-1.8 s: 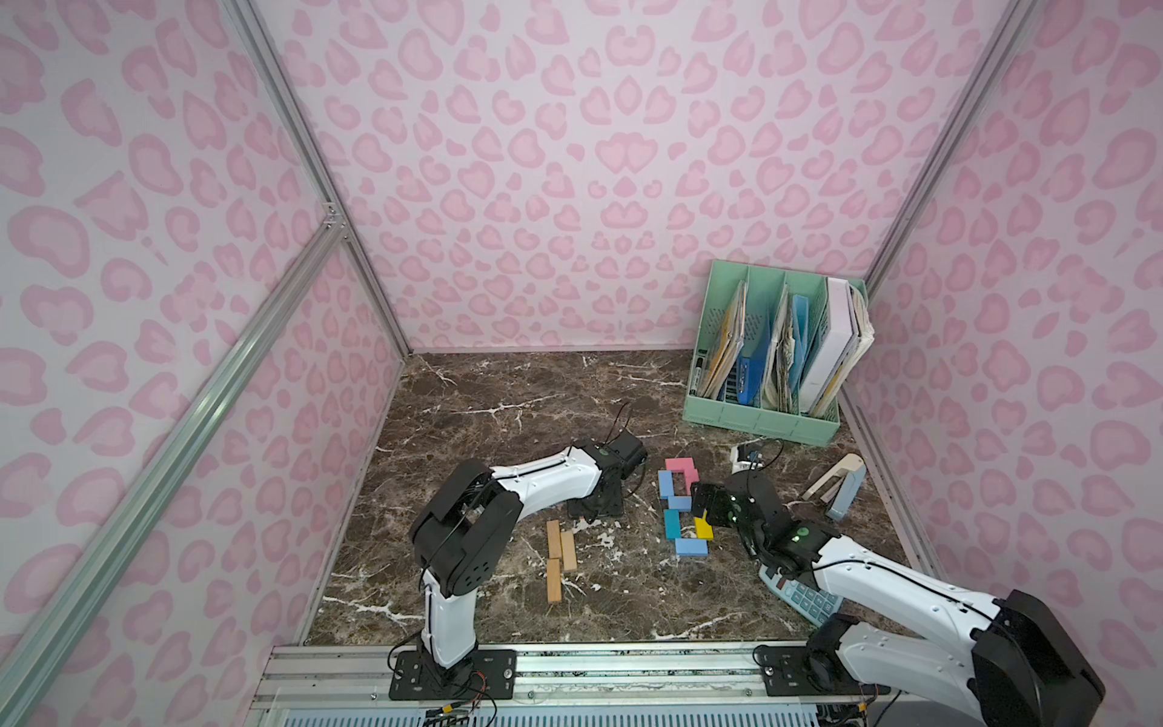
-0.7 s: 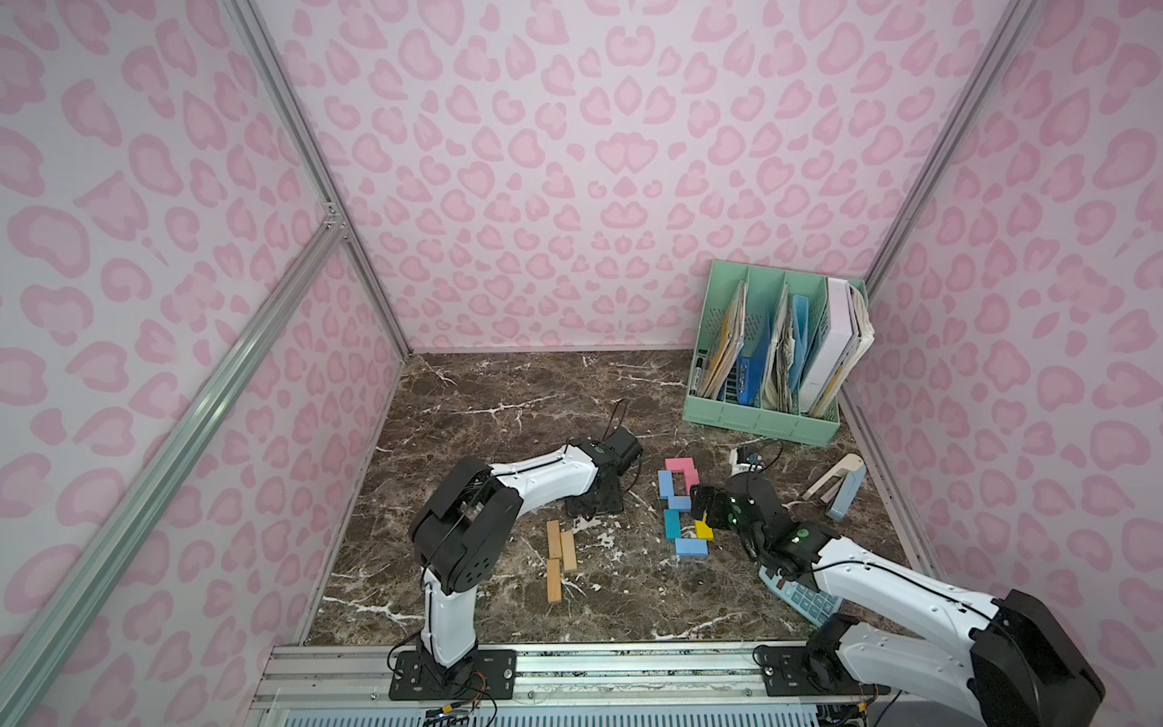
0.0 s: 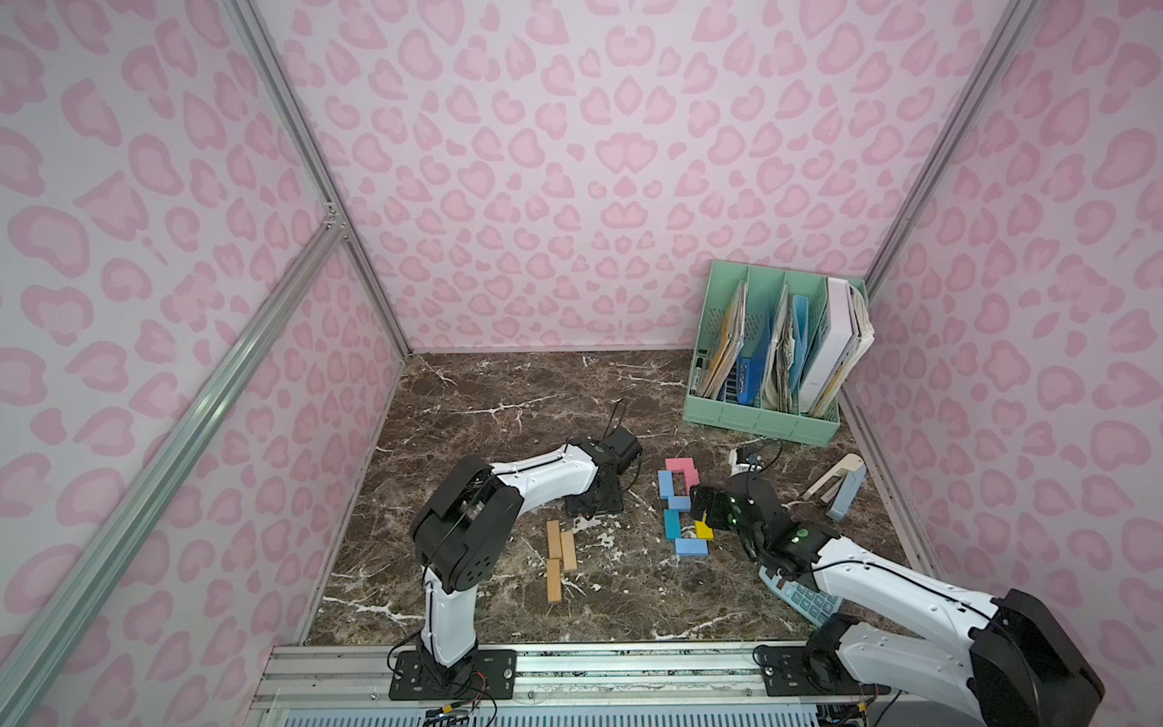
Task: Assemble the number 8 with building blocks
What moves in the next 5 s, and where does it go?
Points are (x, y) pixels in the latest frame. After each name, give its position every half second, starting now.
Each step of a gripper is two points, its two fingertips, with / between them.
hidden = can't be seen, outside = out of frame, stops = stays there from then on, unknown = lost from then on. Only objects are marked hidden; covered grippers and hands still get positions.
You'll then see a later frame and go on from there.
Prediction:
wooden block: (552, 540) (552, 540) (552, 540) (552, 540) (552, 540) (552, 540) (552, 540) (552, 540) (554, 536) (567, 527) (583, 535)
robot's left gripper: (579, 509)/(609, 506) (580, 509)/(608, 506) (580, 508)/(608, 506) (578, 505)/(611, 502) (556, 501)/(595, 495) (524, 526)/(559, 519) (538, 536)/(564, 531) (546, 535)/(562, 532) (548, 529)/(560, 527) (563, 518)/(576, 517) (581, 530)/(593, 529)

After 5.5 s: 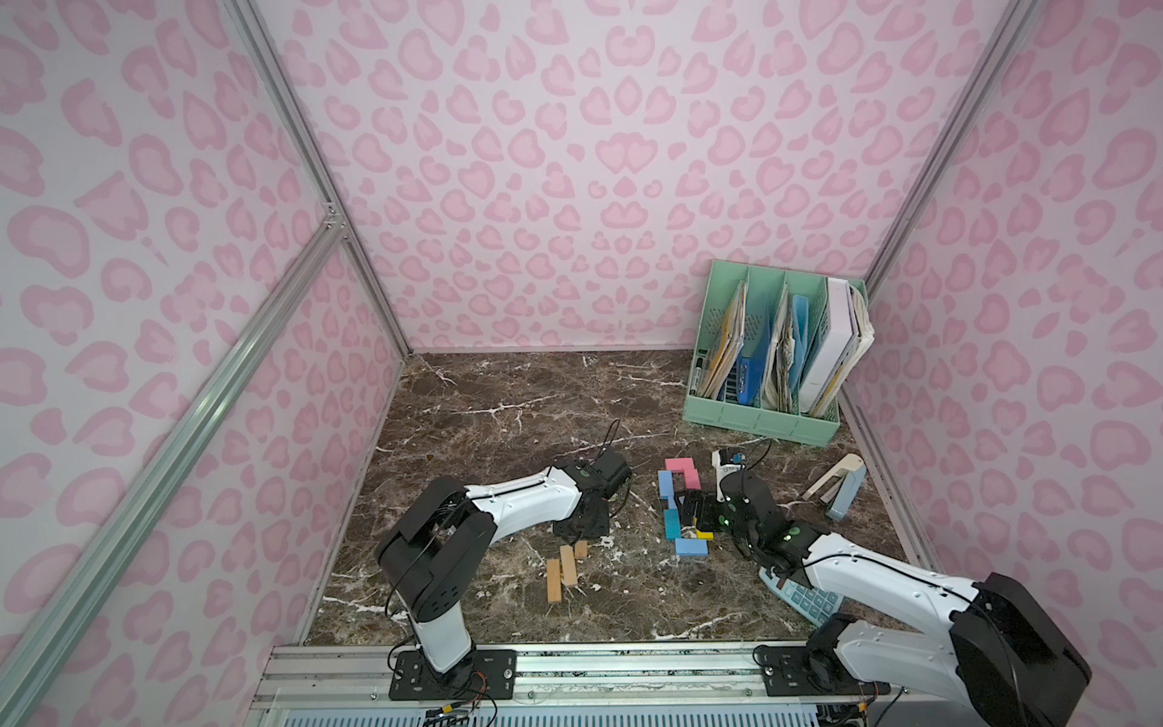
robot's left gripper: (576, 531)/(588, 531) (572, 527)/(585, 526) (572, 526)/(584, 525) (572, 526)/(584, 525) (572, 524)/(584, 523) (569, 522)/(587, 520) (551, 503)/(577, 499) (490, 492)/(535, 480) (475, 494)/(525, 481) (470, 492)/(521, 481) (460, 486)/(514, 475)
robot's right gripper: (676, 495)/(716, 496) (676, 495)/(716, 497) (676, 496)/(716, 497) (676, 496)/(716, 497) (676, 496)/(716, 497) (676, 496)/(716, 497) (651, 507)/(690, 500) (562, 565)/(597, 544) (561, 570)/(588, 556) (561, 574)/(581, 563) (567, 575)/(578, 568)

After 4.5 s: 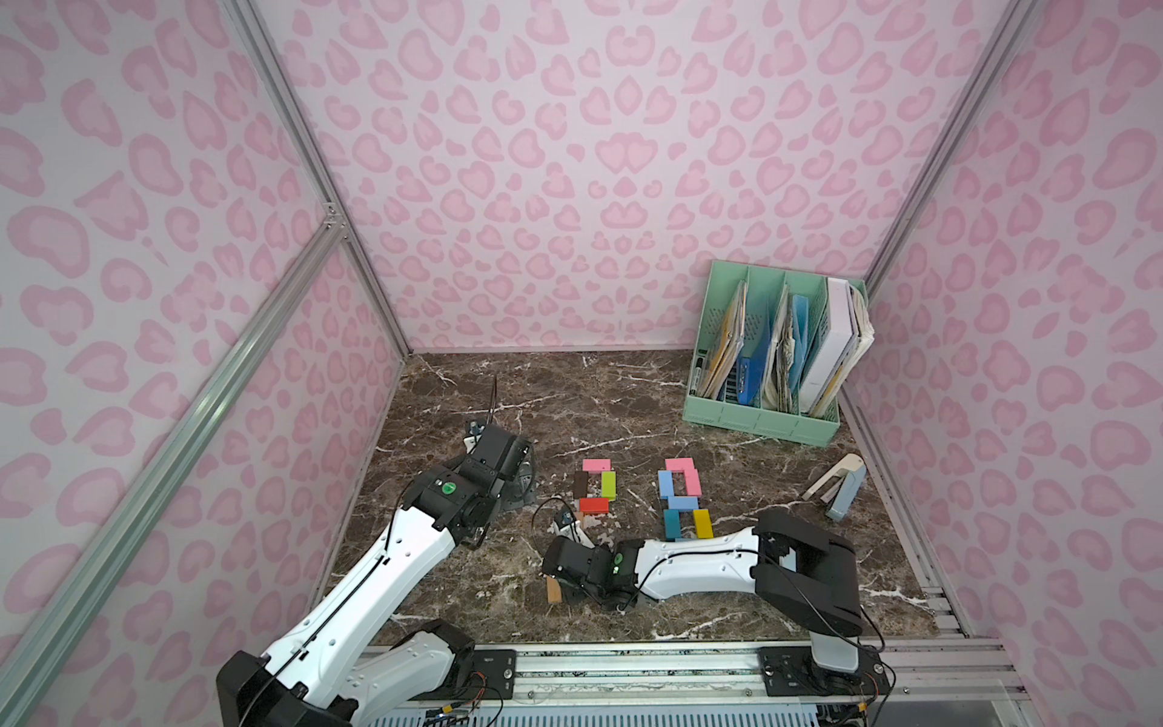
robot's right gripper: (561, 574)/(581, 563) (567, 575)/(578, 568) (612, 551)/(625, 548) (608, 539)/(621, 537) (601, 545)/(622, 542) (601, 538)/(618, 537) stops

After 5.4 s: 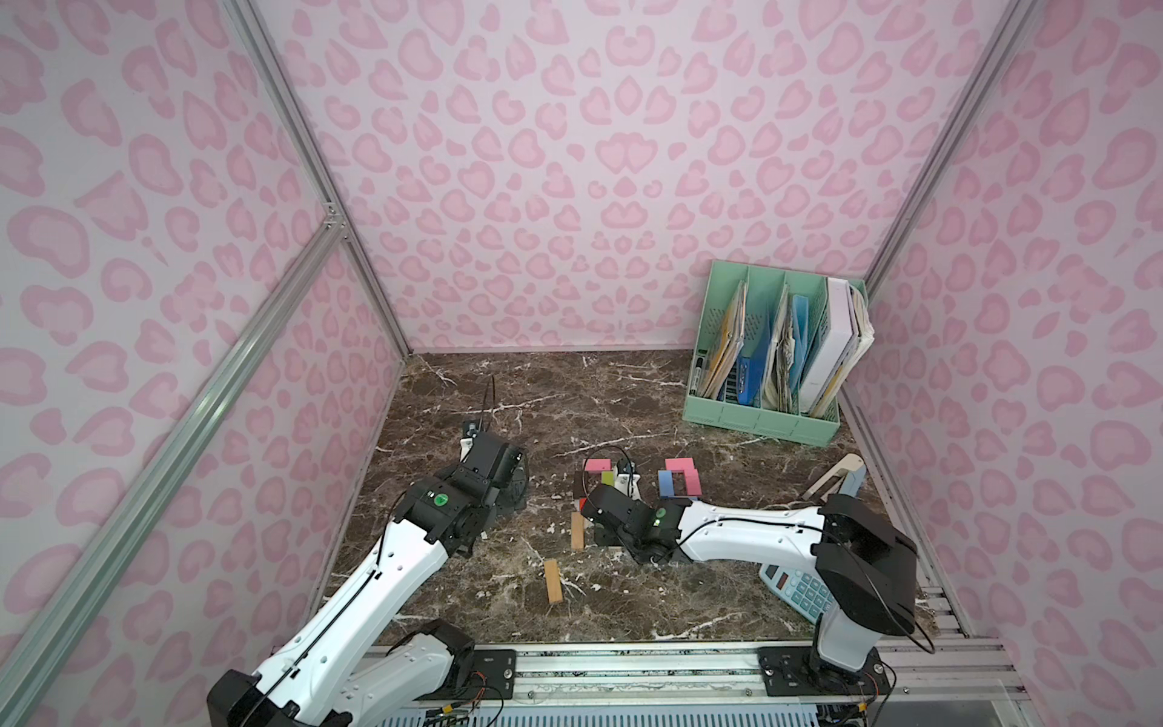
wooden block: (552, 580) (552, 580) hidden hidden hidden (578, 585) (579, 584) (580, 583) (580, 583) hidden hidden
robot's left gripper: (457, 489)/(511, 482) (449, 490)/(503, 481) (431, 493)/(486, 480) (427, 492)/(483, 478) (427, 492)/(483, 478) (431, 492)/(486, 479) (488, 505)/(537, 501) (527, 557)/(572, 564) (551, 563)/(599, 577) (557, 574)/(604, 585) (563, 579)/(606, 589)
robot's right gripper: (597, 518)/(623, 518) (559, 548)/(593, 533) (526, 584)/(557, 558) (536, 591)/(561, 569) (563, 596)/(575, 582) (599, 600)/(609, 578) (617, 565)/(641, 534) (668, 517)/(704, 496) stops

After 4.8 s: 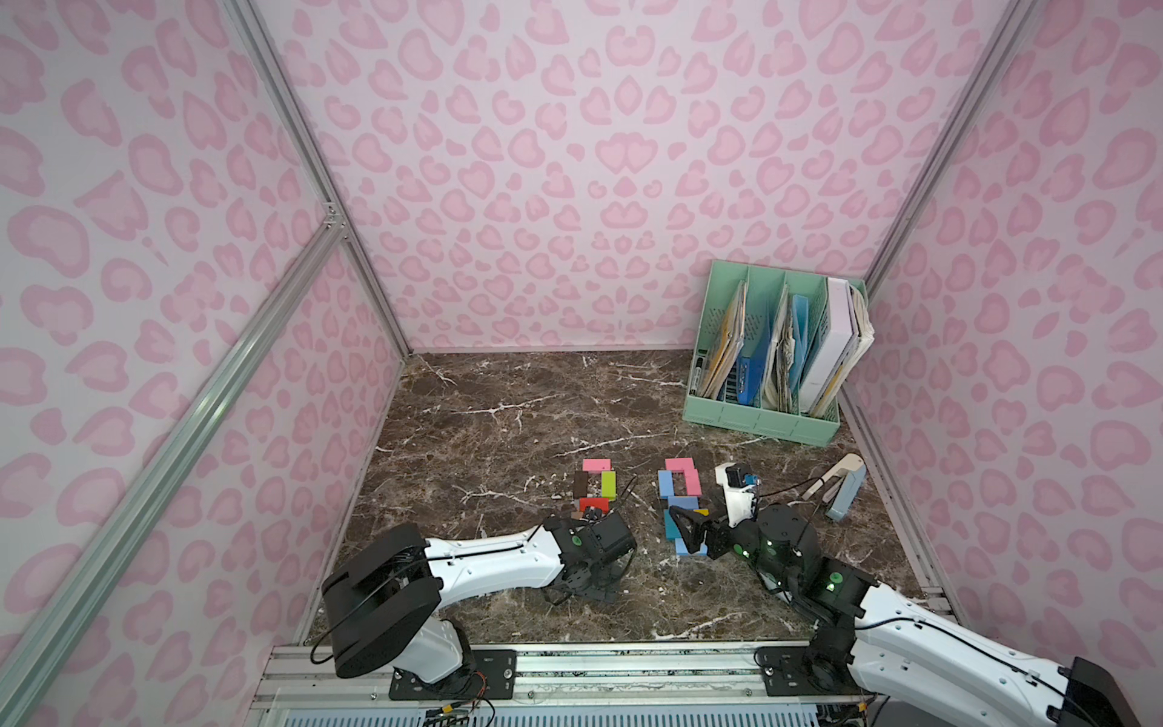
robot's left gripper: (561, 577)/(608, 588) (564, 581)/(602, 588) (575, 571)/(614, 573) (573, 567)/(611, 564) (578, 565)/(616, 562) (577, 562)/(614, 559) (577, 561)/(614, 559) (577, 560)/(614, 558) (575, 560)/(620, 555) (570, 541)/(618, 533) (512, 495)/(562, 484)
robot's right gripper: (671, 509)/(707, 493) (669, 510)/(705, 493) (670, 508)/(708, 494) (673, 506)/(712, 493) (673, 507)/(713, 495) (680, 504)/(720, 494) (679, 505)/(719, 495) (678, 507)/(718, 496) (678, 507)/(717, 496) (675, 503)/(714, 492) (674, 472)/(714, 465)

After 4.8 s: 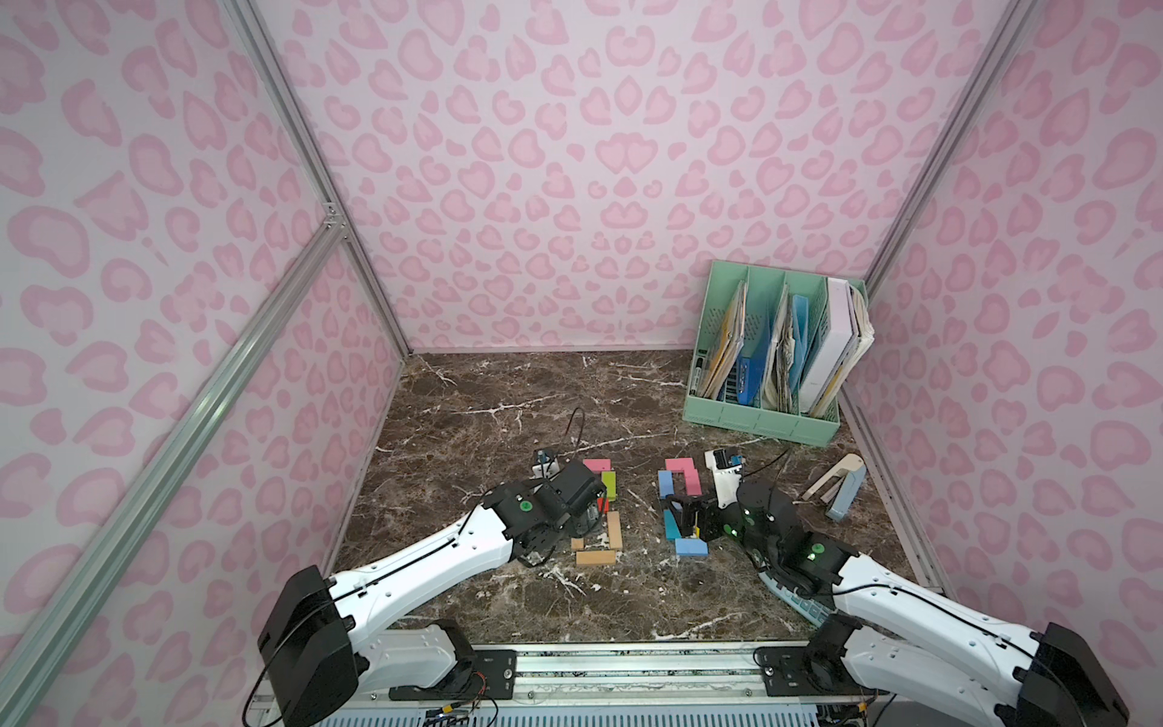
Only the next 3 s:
robot's left gripper: (540, 520)/(588, 509) (469, 463)/(510, 450) (422, 469)/(463, 449) (412, 479)/(459, 461) (423, 469)/(469, 457) (453, 464)/(496, 461) (451, 448)/(495, 444)
robot's right gripper: (668, 498)/(707, 486) (708, 439)/(752, 437) (776, 463)/(823, 474) (775, 456)/(824, 462) (763, 458)/(812, 456) (774, 440)/(823, 443) (775, 440)/(825, 444)

